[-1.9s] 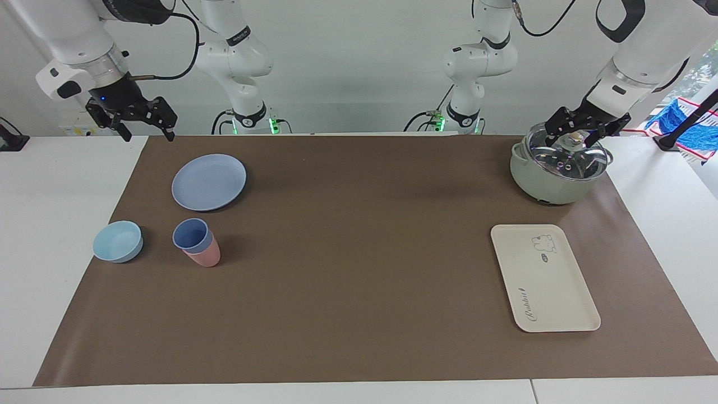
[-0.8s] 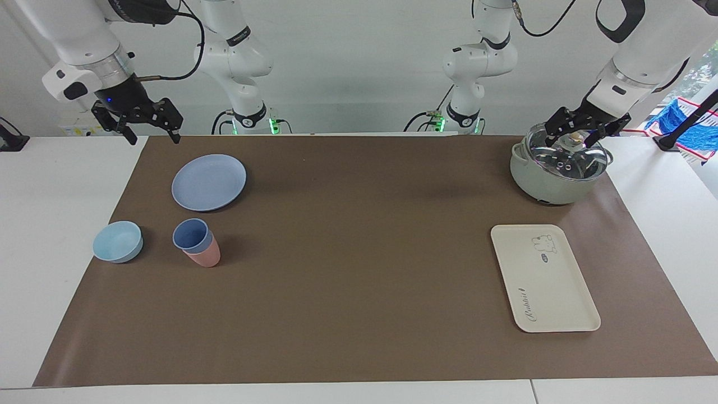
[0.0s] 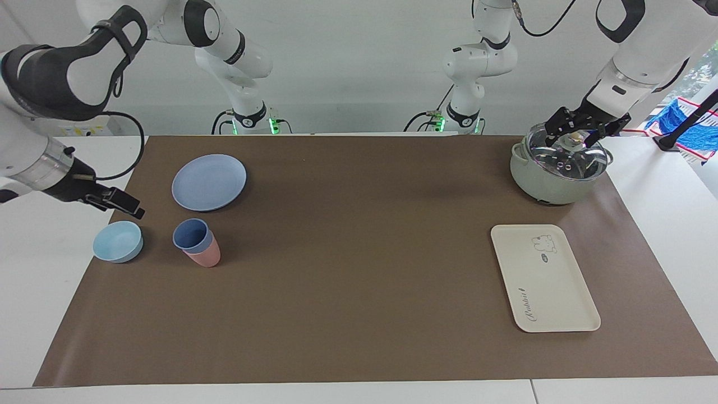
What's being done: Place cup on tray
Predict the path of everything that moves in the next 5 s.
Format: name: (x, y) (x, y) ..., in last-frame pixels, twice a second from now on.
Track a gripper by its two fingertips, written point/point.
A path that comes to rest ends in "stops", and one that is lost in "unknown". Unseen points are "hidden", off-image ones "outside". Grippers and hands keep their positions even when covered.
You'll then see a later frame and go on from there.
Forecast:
blue cup: (196, 240) (196, 240) (196, 240) (196, 240) (196, 240) (196, 240) (196, 240) (196, 240) (197, 240) (210, 235) (240, 228)
pink cup: (201, 247) (201, 247) (201, 247) (201, 247) (201, 247) (201, 247) (201, 247) (201, 247) (202, 247) (215, 243) (243, 236)
robot's right gripper: (109, 207)/(142, 214) (110, 233)/(131, 245) (126, 241)/(143, 259) (160, 252)/(170, 274) (174, 253)/(180, 277) (186, 248)/(192, 274) (194, 242)/(200, 268) (200, 239)/(205, 265) (206, 240)/(210, 265) (217, 243)/(221, 264) (249, 231)/(252, 254)

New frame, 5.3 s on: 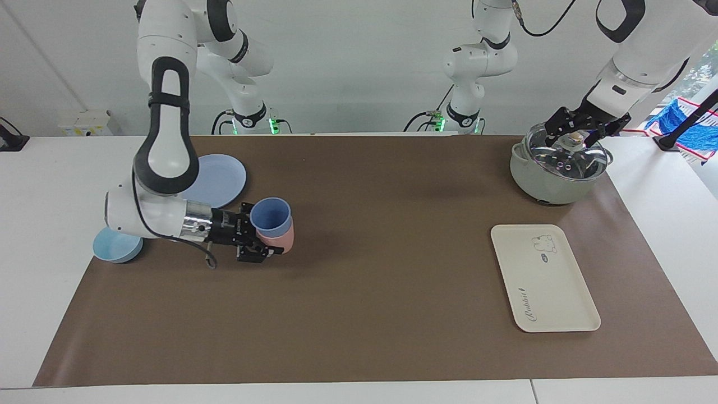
blue cup: (271, 222) (368, 205) (412, 190) (423, 184) (423, 185) (423, 184) (430, 168) (466, 165) (517, 196) (546, 238) (553, 252)
pink cup: (275, 231) (366, 214) (409, 199) (420, 194) (420, 196) (420, 196) (418, 198) (384, 208) (308, 220) (227, 224) (197, 232)
robot's left gripper: (550, 144)/(587, 144) (547, 148)/(582, 148) (481, 182)/(512, 178) (431, 184)/(461, 181) (436, 185)/(451, 183) (439, 182)/(440, 181) (445, 167)/(447, 167) (469, 150)/(470, 150) (543, 189)/(545, 188) (565, 237)/(566, 236) (571, 250)/(572, 249)
robot's right gripper: (283, 225)/(284, 250) (370, 212)/(370, 237) (409, 196)/(411, 219) (417, 191)/(418, 214) (419, 191)/(419, 214) (418, 193)/(418, 216) (418, 192)/(419, 214) (397, 204)/(396, 228) (309, 217)/(307, 243) (232, 220)/(228, 243) (209, 226)/(205, 249)

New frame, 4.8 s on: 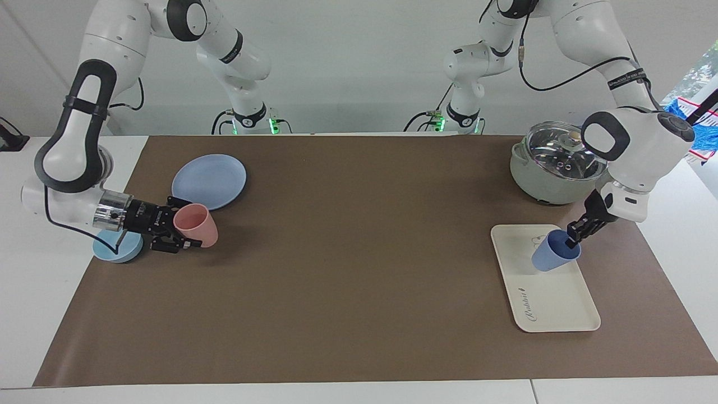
pink cup: (196, 226) (198, 244) (202, 248) stops
robot's left gripper: (571, 246)/(573, 245) (564, 252)/(566, 252) (556, 254)/(567, 250) (548, 211)/(581, 208) (539, 161)/(574, 161) (535, 159)/(571, 159) (540, 157)/(579, 158) (541, 157)/(579, 158) (541, 156)/(579, 156) (545, 151)/(583, 151) (546, 154)/(584, 154)
robot's right gripper: (209, 221)/(204, 244) (209, 238)/(206, 261) (217, 244)/(214, 267) (216, 244)/(214, 266) (203, 241)/(201, 267) (170, 225)/(170, 249) (152, 198)/(160, 220) (132, 171)/(163, 179) (123, 140)/(160, 143) (136, 146)/(175, 147) (133, 146)/(173, 148)

